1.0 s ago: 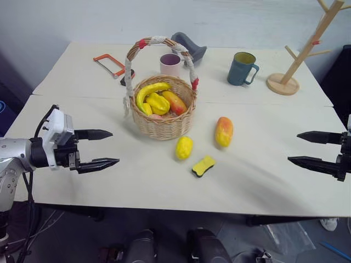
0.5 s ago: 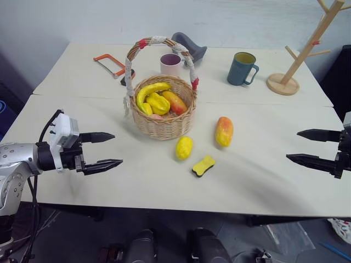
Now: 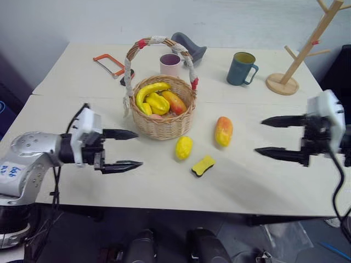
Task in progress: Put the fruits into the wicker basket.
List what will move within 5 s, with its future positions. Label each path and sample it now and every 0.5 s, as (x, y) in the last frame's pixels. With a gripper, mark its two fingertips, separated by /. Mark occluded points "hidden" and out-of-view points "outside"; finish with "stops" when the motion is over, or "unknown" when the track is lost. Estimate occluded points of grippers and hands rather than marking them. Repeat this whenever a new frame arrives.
yellow and black sponge: (203, 166) (203, 166) (202, 165) (214, 163) (251, 167) (288, 171) (293, 174) (296, 175) (295, 175) hidden hidden
yellow lemon: (184, 148) (184, 148) (184, 148) (188, 148) (186, 148) (184, 148) (193, 147) (196, 150) (188, 148) (189, 127) (188, 114)
wicker basket: (163, 100) (163, 100) (163, 100) (168, 99) (166, 99) (163, 100) (168, 99) (173, 95) (172, 95) stops
left gripper: (139, 135)/(143, 163) (163, 150)/(159, 182) (162, 149)/(159, 180) (169, 143)/(166, 175) (164, 141)/(166, 167) (158, 140)/(167, 158) (189, 148)/(197, 153) (201, 144)/(210, 147) (186, 148)/(192, 151) (179, 132)/(185, 143) (168, 123)/(172, 143)
right gripper: (261, 122)/(254, 150) (206, 156)/(214, 182) (193, 158)/(202, 178) (207, 159)/(206, 169) (246, 146)/(236, 161) (284, 133)/(265, 152) (247, 133)/(232, 159) (247, 130)/(231, 157) (241, 130)/(225, 157) (245, 131)/(228, 151) (252, 133)/(232, 146)

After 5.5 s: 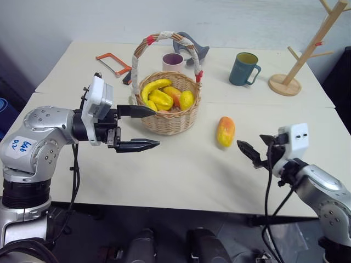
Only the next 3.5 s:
yellow lemon: (186, 101) hidden hidden hidden (184, 98) (184, 97) (193, 93) (218, 82)
red and yellow mango: (225, 131) (208, 120) (187, 106) (166, 93) (165, 97) (165, 97) (173, 92) (197, 77)
wicker basket: (168, 95) (166, 95) (164, 95) (161, 95) (163, 94) (164, 91) (172, 86) (199, 68)
left gripper: (156, 113)/(160, 143) (151, 108)/(158, 137) (145, 102)/(155, 129) (139, 96)/(152, 121) (140, 93)/(154, 117) (144, 88)/(160, 113) (152, 77)/(168, 104) (162, 75)/(177, 102)
right gripper: (259, 135)/(237, 141) (233, 120)/(213, 127) (205, 106)/(188, 116) (177, 91)/(164, 105) (202, 85)/(184, 100) (210, 78)/(193, 88) (210, 68)/(200, 75) (235, 53)/(230, 56)

